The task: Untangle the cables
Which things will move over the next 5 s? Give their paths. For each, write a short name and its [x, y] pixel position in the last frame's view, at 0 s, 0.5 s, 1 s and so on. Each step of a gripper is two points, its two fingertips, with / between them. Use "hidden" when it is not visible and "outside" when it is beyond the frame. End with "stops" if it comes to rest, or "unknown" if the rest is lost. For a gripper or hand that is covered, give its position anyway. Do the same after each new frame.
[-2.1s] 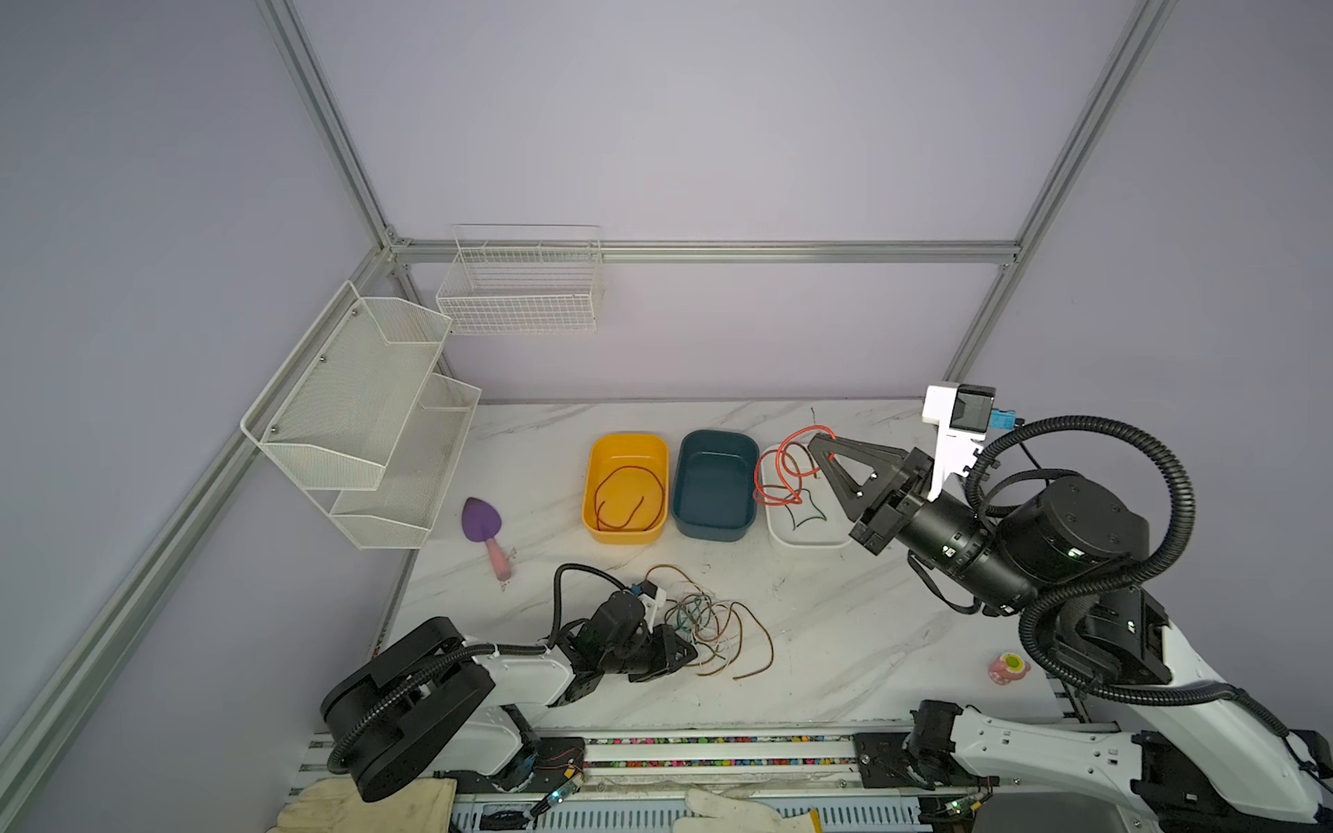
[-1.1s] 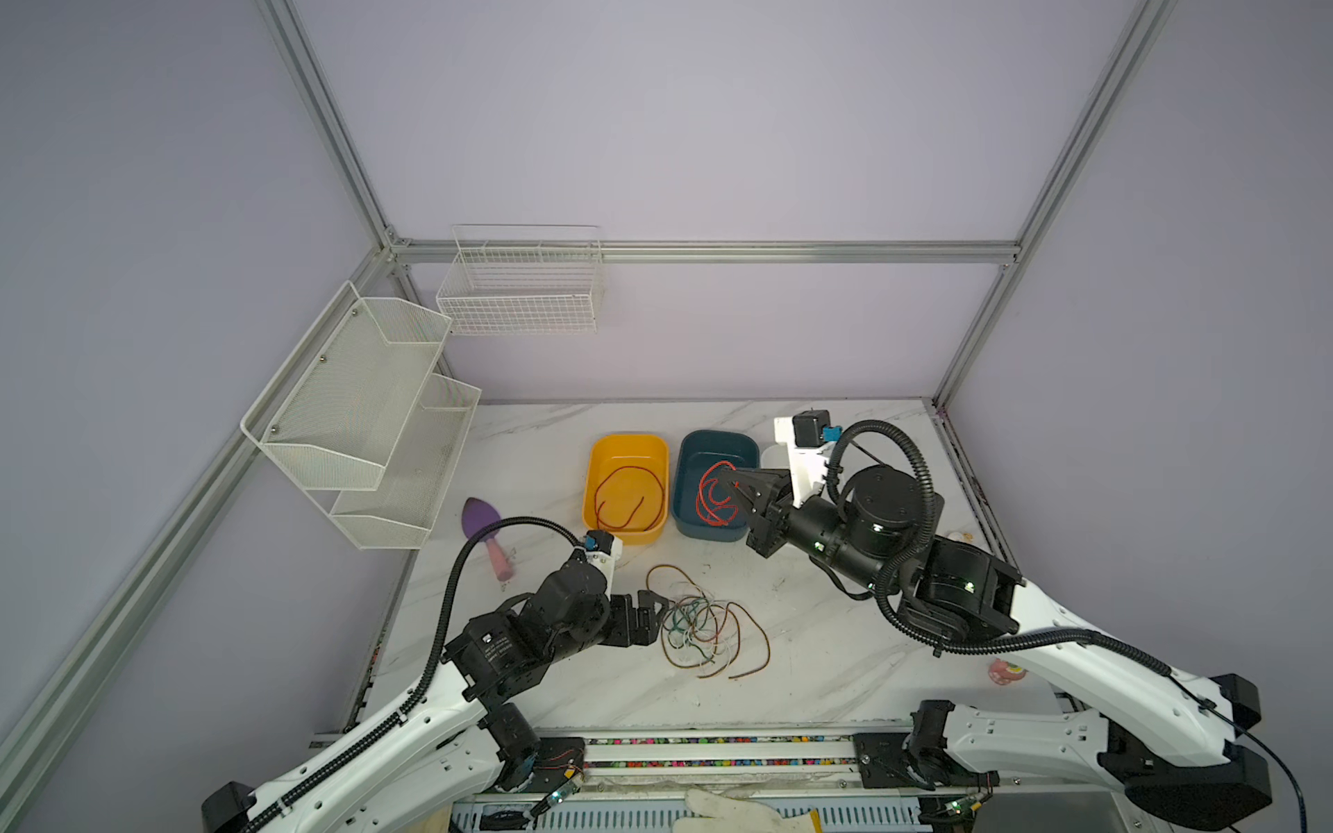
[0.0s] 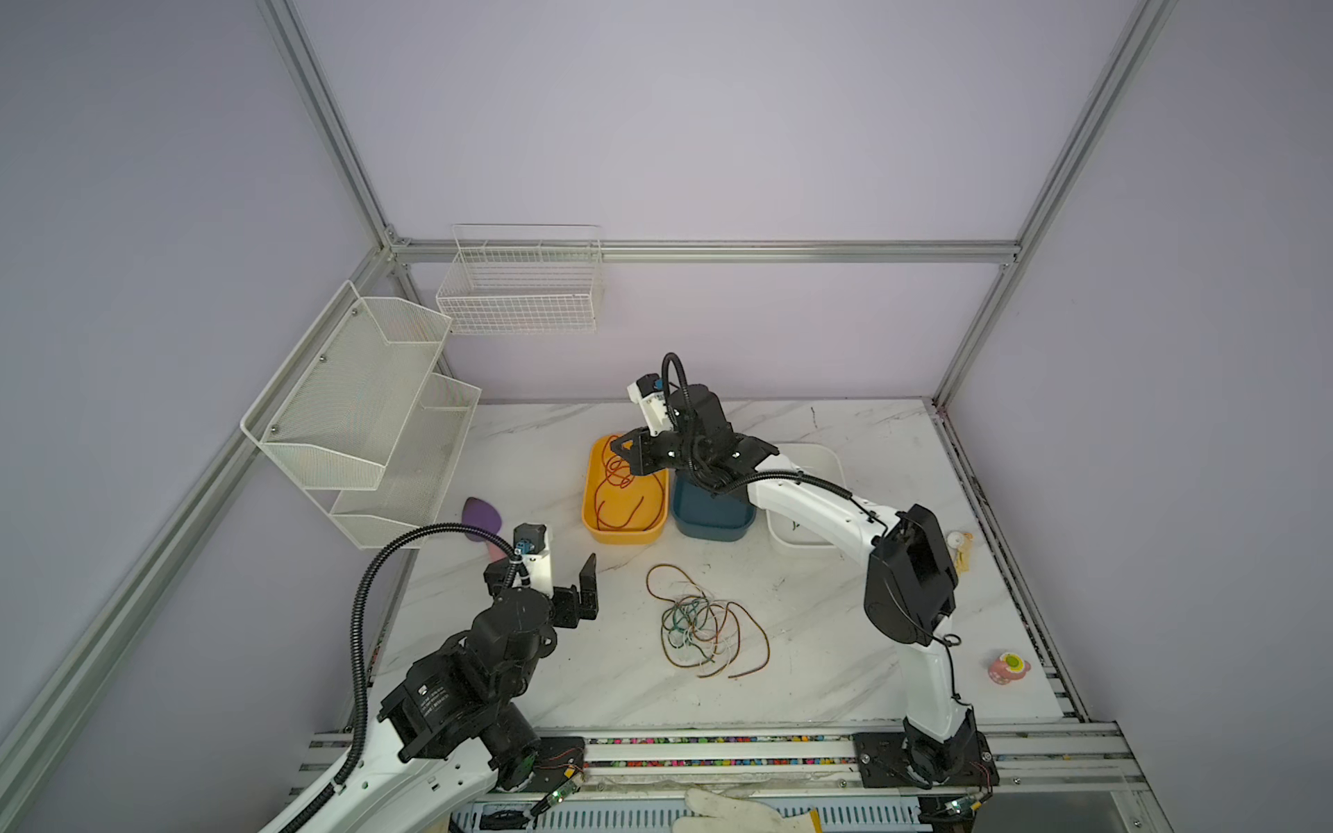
red cable: [619, 464] [623, 480] [627, 490] stops
red cable: [710, 616] [710, 616] [710, 616] [710, 616] [710, 616] [710, 616] [710, 616] [703, 613] [695, 603] [689, 581] [686, 545]
robot's left gripper: [531, 550]/[595, 557] [532, 548]/[596, 556] [535, 549]/[598, 558] [544, 551]/[606, 562] [561, 555]/[621, 571] [566, 557]/[625, 574] [569, 558]/[626, 576] [571, 559]/[629, 578] [574, 560]/[631, 579] [580, 565]/[636, 585] [583, 569]/[638, 590]
robot's right gripper: [611, 445]/[613, 444] [619, 472]/[622, 472] [620, 474]/[635, 471] [655, 470]/[684, 466] [712, 554]/[741, 556] [707, 593]/[732, 598] [709, 599]/[731, 605] [710, 602]/[721, 605] [702, 589]/[703, 590] [686, 546]/[688, 545] [678, 510]/[680, 510]

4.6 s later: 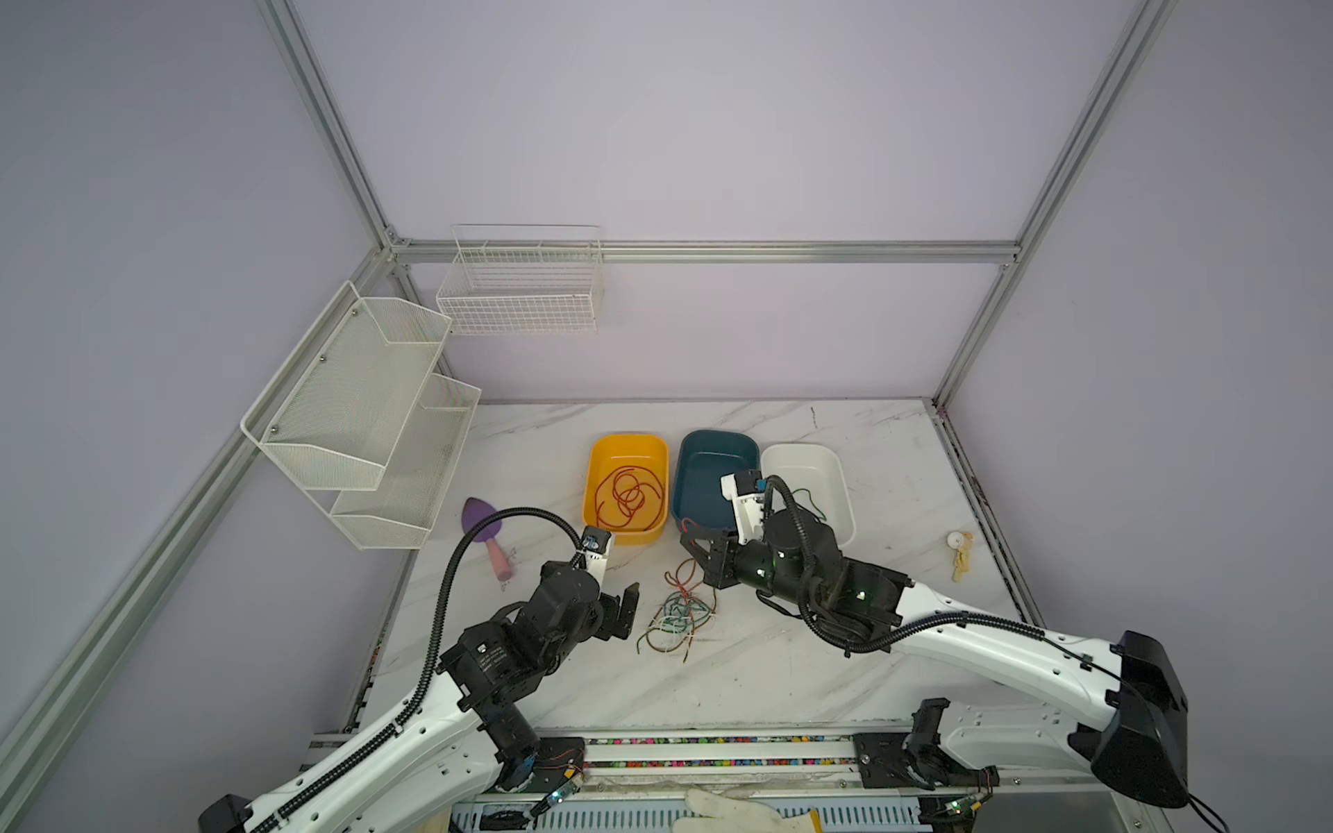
red cable: [687, 577] [686, 537] [685, 502] [663, 490] [646, 488] [633, 494] stops
robot's right gripper: [683, 538]/[685, 537] [678, 500]/[680, 499] [679, 462]/[680, 461] [636, 437]/[638, 437] [629, 435]/[630, 435] [615, 454]/[617, 454] [619, 463]/[620, 463] [622, 466]/[624, 466] [625, 471]/[628, 471] [629, 478]/[639, 478] [642, 467]/[663, 468]

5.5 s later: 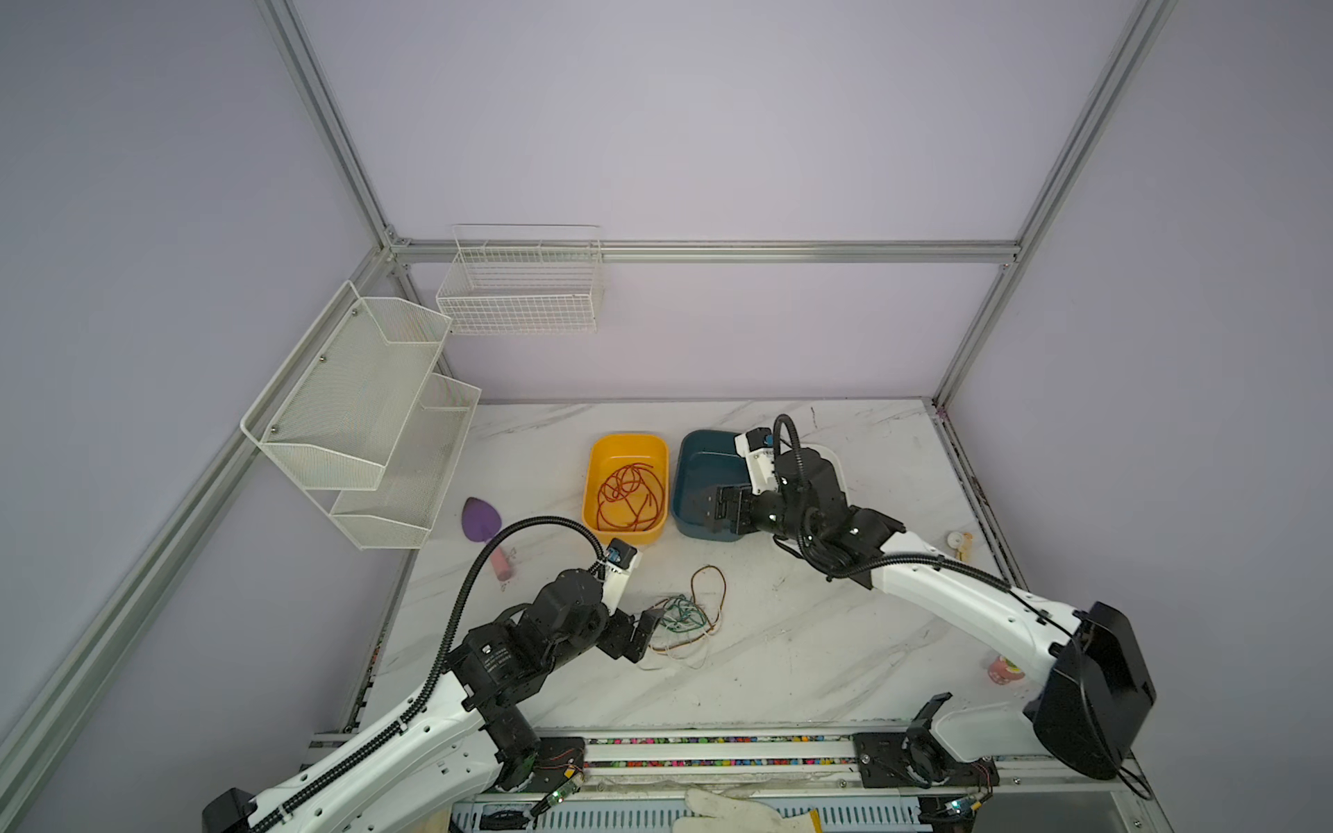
green cable: [675, 614] [675, 614] [675, 614] [675, 614] [674, 614] [674, 612] [678, 610] [679, 606] [673, 596] [661, 595] [659, 591]
robot's left gripper: [614, 582]/[662, 613] [623, 619]/[667, 625] [613, 624]/[657, 622] [627, 622]/[652, 622] [636, 625]/[651, 625] [648, 626]/[649, 626] [654, 618]/[656, 618] [653, 620]/[654, 620] [635, 594]/[636, 594] [607, 586]/[608, 586] [607, 590]/[608, 590]
robot's right gripper: [689, 499]/[728, 493] [747, 513]/[789, 502] [750, 533]/[792, 523] [746, 552]/[783, 541] [731, 583]/[763, 573] [696, 633]/[730, 619] [677, 635]/[697, 630] [681, 625]/[688, 624] [696, 627]/[697, 627] [728, 609]/[729, 609] [730, 605]/[744, 604]

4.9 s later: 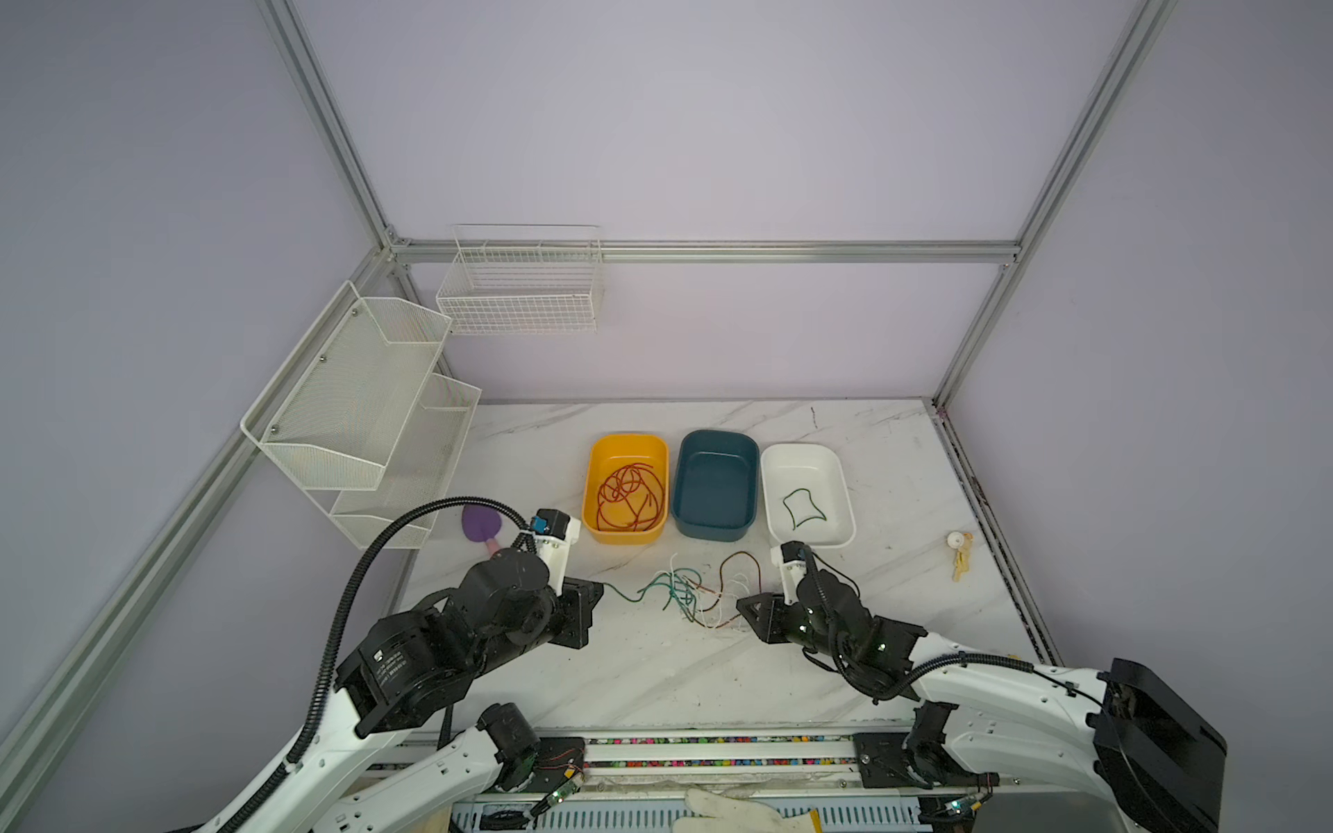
red cable: [721, 589] [664, 619] [677, 621] [682, 621] [683, 621] [684, 620] [686, 619] [693, 613] [711, 601] stops
green cable: [658, 587] [662, 602] [664, 604] [666, 604] [666, 604] [665, 599] [662, 588] [639, 573] [632, 543] [643, 523] [700, 523]
green cable: [685, 596] [679, 608] [681, 616] [683, 616] [683, 616] [685, 612] [689, 602] [701, 598] [721, 608] [725, 623] [725, 625]
white cable: [700, 610] [662, 627] [673, 629] [676, 629] [677, 629] [678, 627] [681, 623] [690, 619] stops
robot's left gripper: [602, 589]/[603, 589] [634, 596]/[635, 596] [637, 595]/[639, 596] [637, 597]/[638, 597] [635, 599]/[636, 600] [633, 599]/[635, 600] [634, 597]/[635, 598] [591, 581]/[592, 581] [574, 556]/[575, 557] [595, 547]/[596, 547] [645, 535]/[646, 535]
robot's right gripper: [739, 603]/[747, 603] [705, 598]/[720, 591] [690, 603]/[702, 594] [699, 603]/[711, 595] [704, 616]/[715, 606] [697, 617]/[706, 610] [692, 613]/[695, 611] [719, 607]/[721, 606] [741, 618]/[743, 618] [736, 604]/[752, 600] [724, 567]/[746, 557]

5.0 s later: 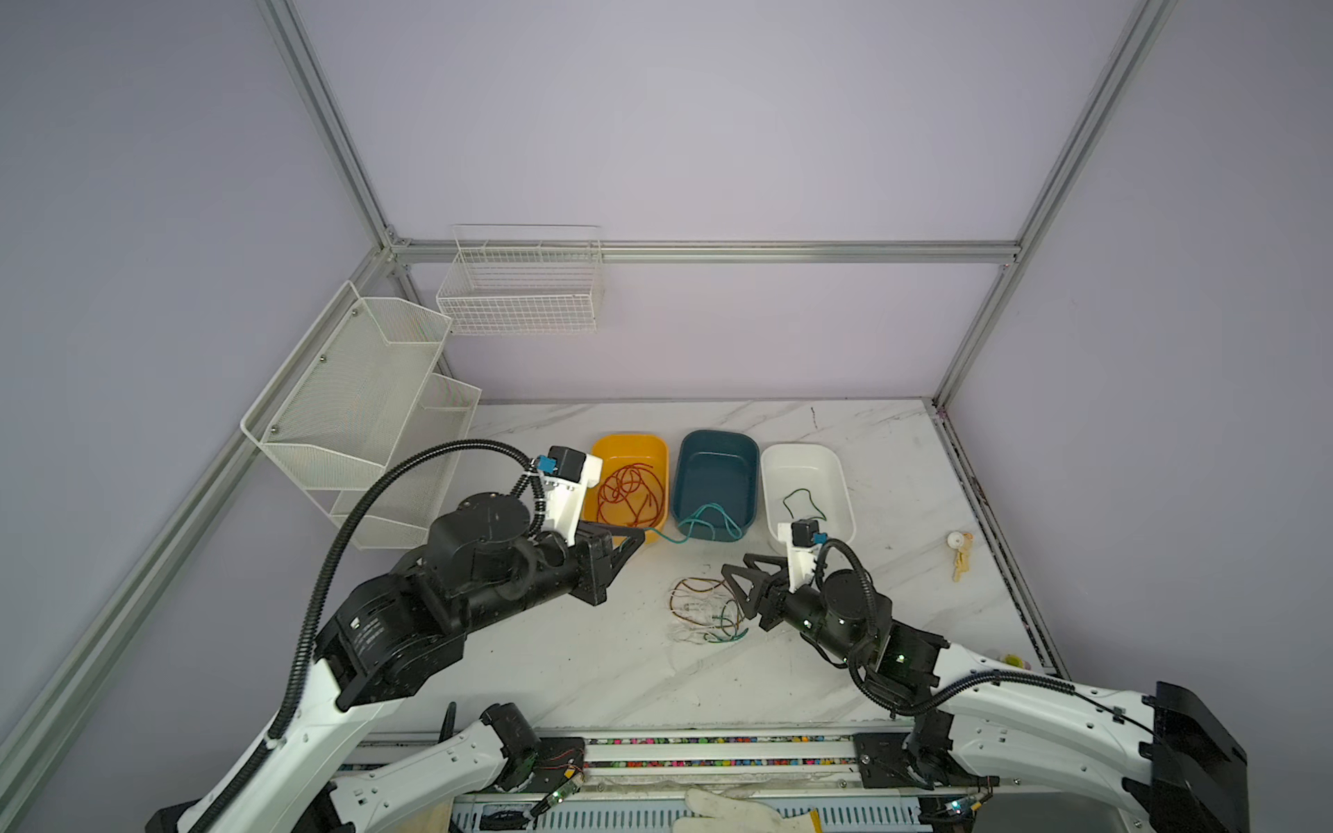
green cable: [700, 523] [760, 519] [795, 503] [807, 501] stops
robot's left gripper: [645, 535]/[646, 535] [719, 509]/[720, 509] [776, 477]/[777, 477] [792, 477]/[793, 477] [789, 486]/[790, 487] [788, 489]/[792, 490] [781, 482]/[801, 490] [778, 456]/[810, 470] [767, 405]/[816, 432] [664, 383]/[725, 418] [602, 493]/[661, 516]
robot's right gripper: [724, 567]/[746, 557] [818, 540]/[849, 542] [899, 539]/[929, 548] [939, 537]/[964, 539] [933, 547]/[958, 543] [927, 547]/[952, 542] [927, 547]/[953, 542] [929, 545]/[955, 541] [902, 537]/[936, 538] [843, 541]/[888, 541] [788, 548]/[837, 552]

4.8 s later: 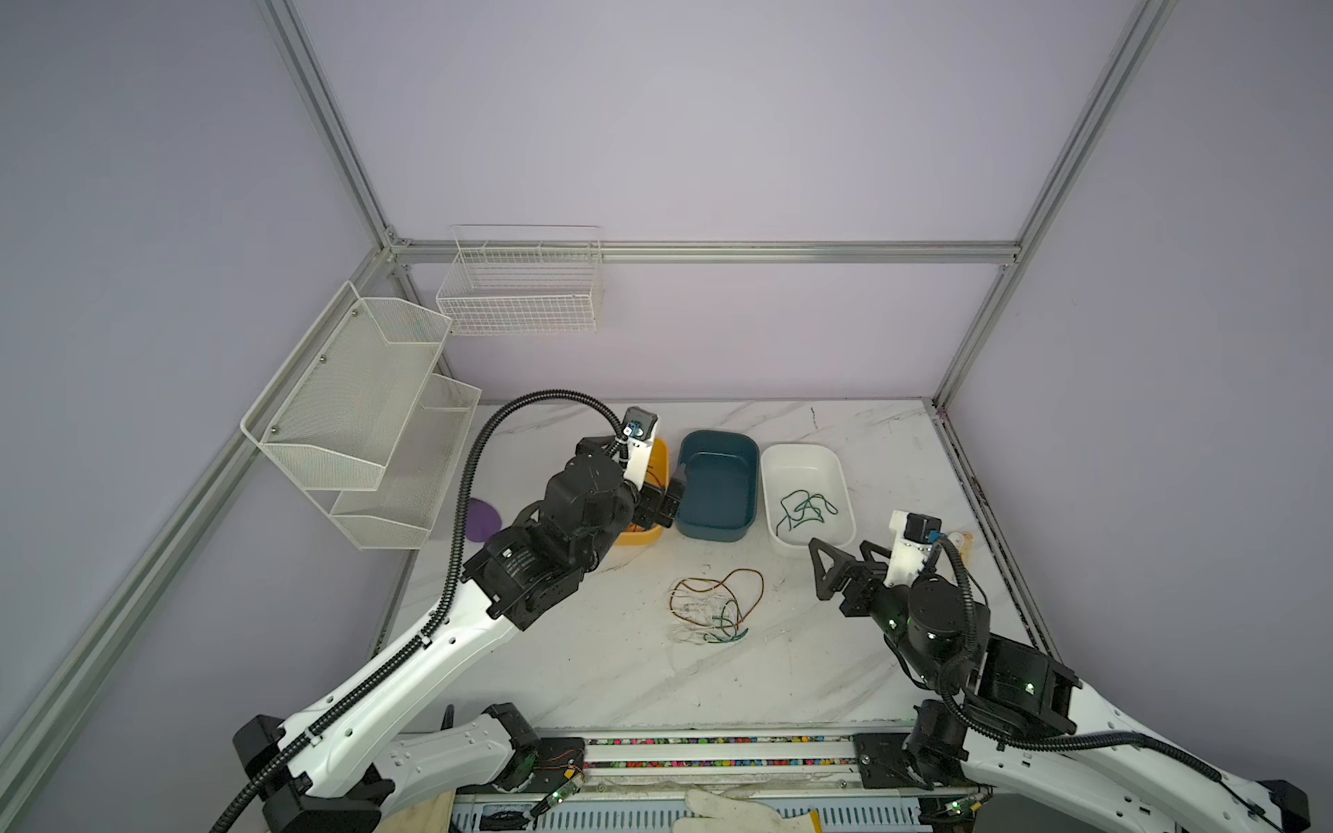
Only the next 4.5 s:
red cable: [714, 596] [714, 596] [714, 596] [714, 596] [714, 596] [714, 598] [731, 612] [729, 627] [727, 643] [727, 646]
green cable: [725, 625] [725, 625] [724, 625] [722, 625] [721, 625] [725, 627] [756, 627] [747, 635] [737, 644] [727, 644]
white cable: [698, 619] [698, 619] [698, 619] [698, 619] [698, 621] [704, 608] [725, 594] [718, 574] [712, 554] [727, 518]
robot's left gripper: [620, 438]/[682, 466] [592, 521]/[650, 542] [595, 532]/[651, 555] [594, 531]/[650, 554] [594, 531]/[650, 554] [609, 549]/[662, 574] [644, 567]/[694, 584] [683, 592]/[724, 602] [696, 612]/[721, 617] [690, 617]/[716, 622]
robot's right gripper: [812, 541]/[860, 544] [756, 577]/[804, 580] [727, 608]/[753, 607] [722, 613]/[739, 611] [727, 608]/[729, 608] [730, 576]/[731, 576] [737, 557]/[738, 556] [730, 540]/[731, 539] [745, 514]/[746, 512] [771, 481]/[772, 480]

